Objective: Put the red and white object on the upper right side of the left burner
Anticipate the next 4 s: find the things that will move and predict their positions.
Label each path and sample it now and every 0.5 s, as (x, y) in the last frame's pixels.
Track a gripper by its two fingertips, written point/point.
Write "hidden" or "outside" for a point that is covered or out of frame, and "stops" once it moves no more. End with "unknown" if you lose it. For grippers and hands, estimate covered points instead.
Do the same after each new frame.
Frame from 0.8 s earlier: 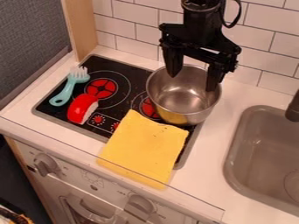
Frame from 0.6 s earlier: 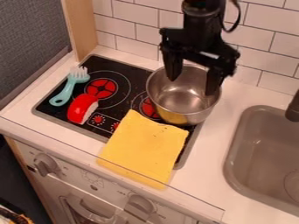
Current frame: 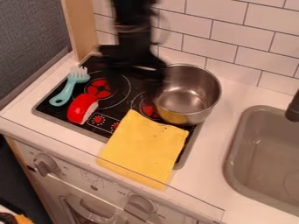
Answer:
red and white toy sushi: (83, 108) (83, 108) (82, 108) (83, 105) (94, 88) (117, 76) (133, 70) stops
black robot gripper: (112, 86)/(149, 100) (58, 106)/(89, 115) (61, 113)/(90, 120) (68, 111)/(93, 117) (82, 94)/(105, 98) (106, 82)/(128, 88) (119, 76)/(143, 82) (119, 57)/(145, 63) (118, 45)/(146, 52)

